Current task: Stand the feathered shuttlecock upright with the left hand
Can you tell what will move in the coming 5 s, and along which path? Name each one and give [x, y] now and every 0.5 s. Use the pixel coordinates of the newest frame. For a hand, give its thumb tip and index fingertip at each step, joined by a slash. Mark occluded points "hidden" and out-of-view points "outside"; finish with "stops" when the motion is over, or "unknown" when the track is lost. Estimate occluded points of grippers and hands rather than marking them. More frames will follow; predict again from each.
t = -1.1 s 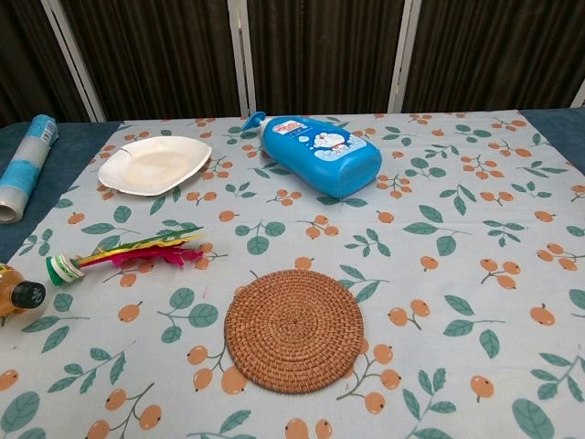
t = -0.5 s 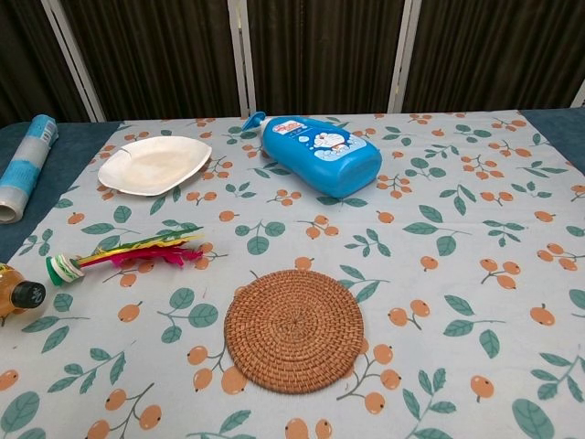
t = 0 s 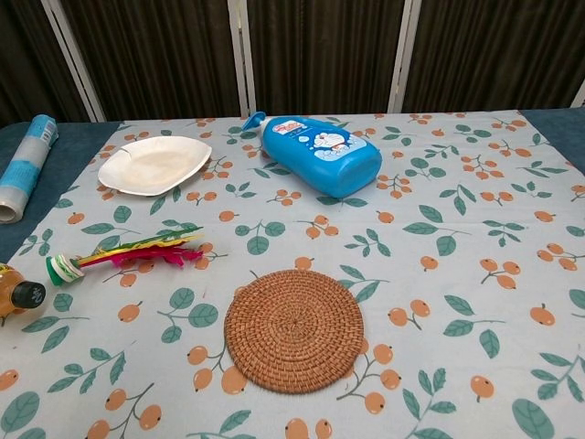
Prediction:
feathered shuttlecock: [125, 255] [125, 255] [125, 255] [125, 255] [125, 254] [126, 252] [139, 234] [158, 204] [130, 177] [129, 181] [129, 204]
left robot hand: outside outside [118, 242]/[129, 205] [159, 248]/[164, 223] [169, 242]/[174, 227] [171, 237]/[174, 223] [174, 219]/[179, 203] [169, 191]/[175, 163] [113, 162]/[123, 123] [103, 167]/[114, 128] [105, 192]/[117, 149]

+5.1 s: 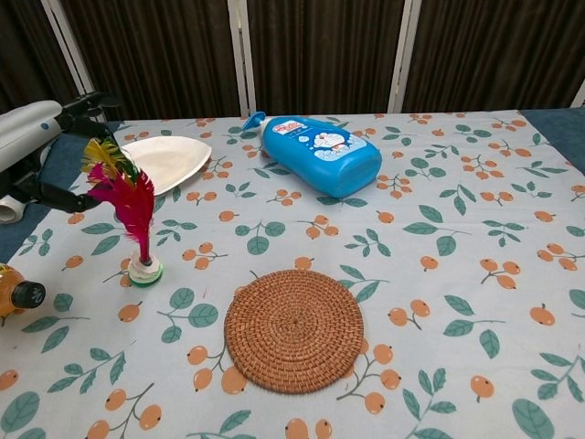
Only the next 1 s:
feathered shuttlecock: [129, 209] [109, 217] [94, 216]
left robot hand: [105, 197]/[118, 154] [64, 204]/[98, 103] outside

